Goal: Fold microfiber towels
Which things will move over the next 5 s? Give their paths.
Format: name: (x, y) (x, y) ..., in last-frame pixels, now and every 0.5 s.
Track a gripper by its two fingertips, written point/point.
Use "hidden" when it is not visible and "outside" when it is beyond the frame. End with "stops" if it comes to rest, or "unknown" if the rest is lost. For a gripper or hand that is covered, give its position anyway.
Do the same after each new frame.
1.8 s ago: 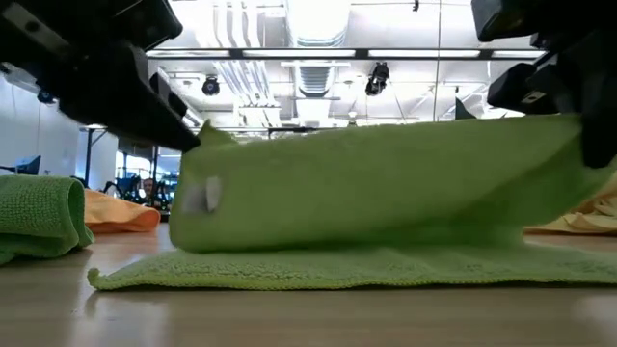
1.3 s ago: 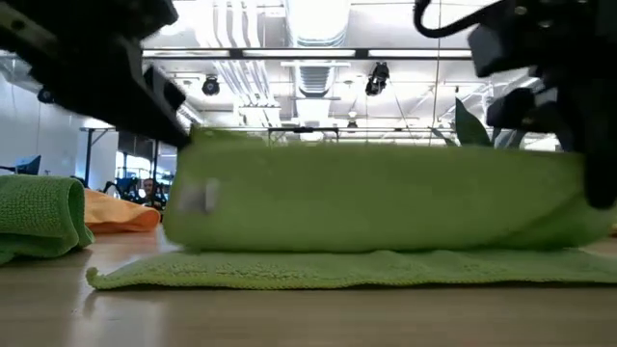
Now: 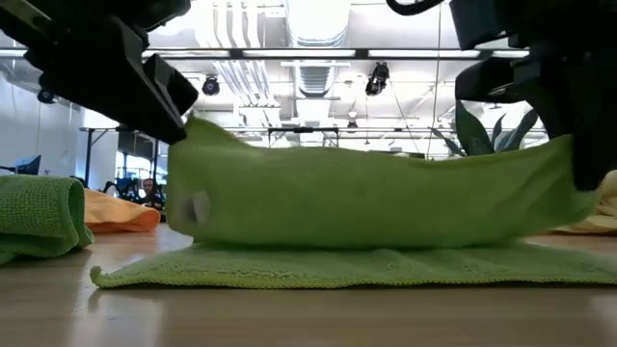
light green microfiber towel: (374, 220) (378, 233) (374, 241) (370, 249) (367, 255) (368, 255) (373, 257) (380, 260) (385, 262) (383, 262) (378, 261)
robot's left gripper: (181, 143)/(181, 143) (172, 173)/(172, 173) (165, 159)/(164, 159) (190, 140)/(166, 119) (209, 210)/(192, 205) (199, 255)/(179, 258) (200, 262)/(180, 266) (199, 263)/(179, 267) (198, 264)/(179, 268) (203, 241)/(185, 240) (204, 239)/(187, 237)
robot's right gripper: (590, 192)/(590, 192) outside outside outside outside outside outside outside outside outside outside

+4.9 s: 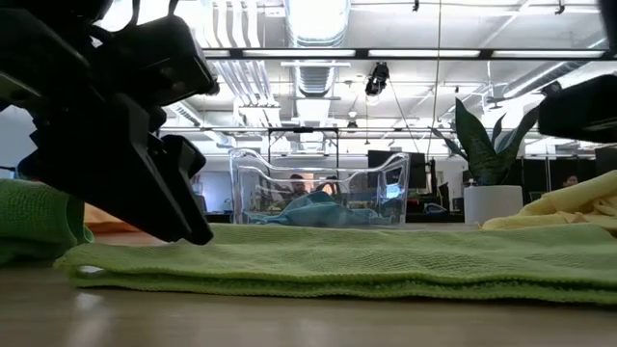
light green microfiber towel: (380, 261) (371, 260) (362, 258) (359, 257) (359, 257) (361, 257) (379, 262) (372, 260) (365, 254) (389, 254) (403, 253)
robot's left gripper: (204, 238)/(186, 237) (208, 211)/(194, 205) (205, 214)/(192, 211) (205, 215)/(191, 211) (205, 214)/(191, 211) (205, 215)/(191, 211) (205, 214)/(191, 211) (206, 214)/(193, 209) (231, 211)/(224, 205) (233, 243)/(227, 244) (250, 209)/(243, 201)
robot's right gripper: outside outside/(614, 254) outside outside outside outside outside outside (601, 205)/(601, 205) outside outside

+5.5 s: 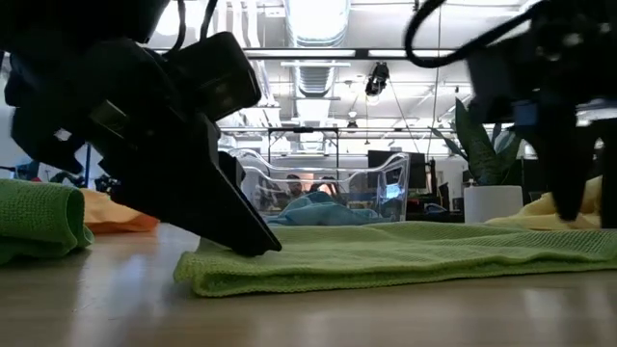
light green microfiber towel: (405, 254) (410, 253) (390, 257) (405, 268) (403, 269) (469, 260) (469, 260) (469, 260) (465, 259) (453, 258) (436, 246)
robot's left gripper: (269, 252)/(263, 252) (239, 258)/(222, 257) (297, 210)/(292, 203) (350, 248)/(352, 244) (309, 235)/(319, 243) (324, 159)/(334, 156) (300, 130)/(308, 125) (302, 63)/(308, 42) outside outside (333, 206)/(335, 211)
robot's right gripper: (615, 237)/(577, 227) outside (545, 249)/(515, 238) (474, 216)/(458, 206) (494, 239)/(476, 232) (433, 198)/(424, 193) (435, 202)/(435, 195) (408, 235)/(412, 231) (411, 252)/(411, 251) (400, 199)/(400, 199) (380, 161)/(380, 161)

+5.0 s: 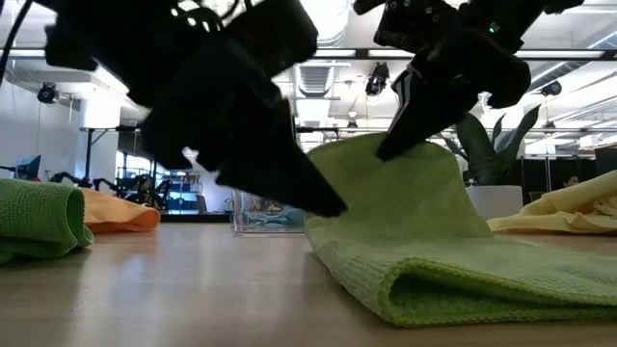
light green microfiber towel: (436, 246) (425, 233) (416, 218) (440, 200) (457, 210) (482, 198) (482, 222) (458, 214) (434, 207) (423, 205) (420, 205)
robot's left gripper: (333, 206)/(335, 211) (327, 239)/(327, 239) (319, 221)/(319, 221) (263, 185)/(263, 185) (340, 226)/(340, 226) (354, 270)/(354, 270) (350, 274)/(350, 274) (339, 259)/(339, 259) (309, 233)/(309, 233) (332, 207)/(332, 207) (327, 224)/(328, 225)
robot's right gripper: (380, 161)/(380, 161) (381, 154)/(381, 154) (384, 122)/(383, 122) (428, 93)/(427, 94) (451, 123)/(451, 123) (478, 118)/(477, 118) (495, 199)/(494, 199) (492, 225)/(472, 221) (453, 190)/(453, 190) (383, 102)/(383, 102) (406, 105)/(406, 105)

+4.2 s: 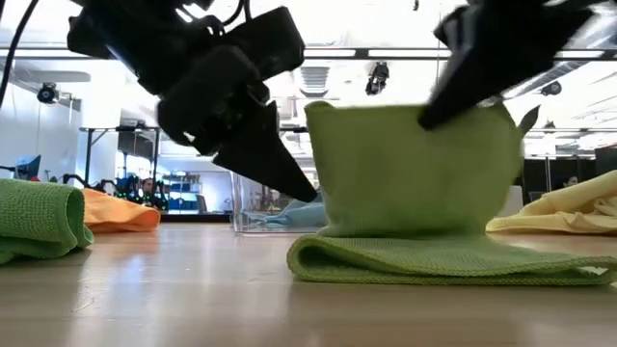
light green microfiber towel: (424, 204) (421, 205) (419, 205) (417, 205) (418, 205) (428, 216) (420, 226) (411, 235) (410, 239) (406, 240) (395, 240)
robot's left gripper: (307, 195)/(307, 195) (355, 207)/(355, 207) (319, 227)/(325, 231) (326, 212)/(336, 212) (322, 248)/(333, 251) (322, 249)/(333, 252) (321, 244)/(332, 247) (311, 220)/(320, 220) (309, 249)/(317, 252) (305, 263)/(313, 267) (292, 226)/(297, 229)
robot's right gripper: (418, 128)/(418, 128) (378, 83)/(378, 83) (411, 121)/(411, 121) (402, 123)/(402, 123) (411, 137)/(411, 137) (438, 174)/(438, 174) (445, 194)/(422, 195) (354, 188)/(354, 185) (324, 230)/(324, 230) (328, 194)/(328, 194) (330, 242)/(330, 242)

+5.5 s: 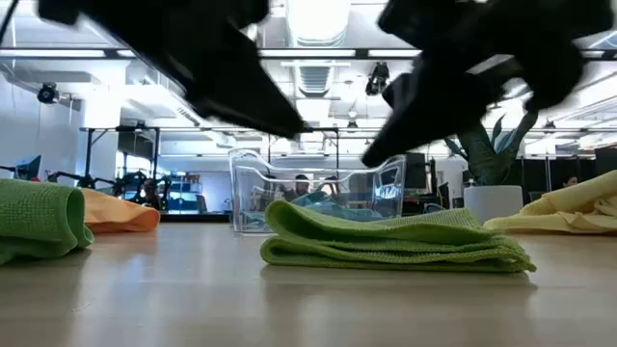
light green microfiber towel: (393, 240) (453, 246) (501, 242) (499, 236) (498, 229) (503, 216) (506, 198) (507, 184) (509, 175) (490, 202) (482, 239)
robot's left gripper: (296, 135)/(302, 132) (311, 195)/(316, 198) (350, 224)/(360, 230) (359, 239)/(370, 245) (358, 239)/(369, 245) (368, 232)/(379, 237) (372, 224)/(381, 231) (387, 214)/(396, 218) (382, 213)/(392, 218) (382, 218)/(382, 218) (370, 231)/(370, 231)
robot's right gripper: (364, 172)/(364, 172) (524, 290)/(524, 290) (484, 167)/(483, 167) (440, 220)/(415, 209) (416, 223)/(415, 222) (436, 156)/(435, 156) (448, 100)/(446, 100) (451, 97)/(449, 97) (446, 78)/(445, 79) (417, 133)/(416, 133) (383, 227)/(377, 215)

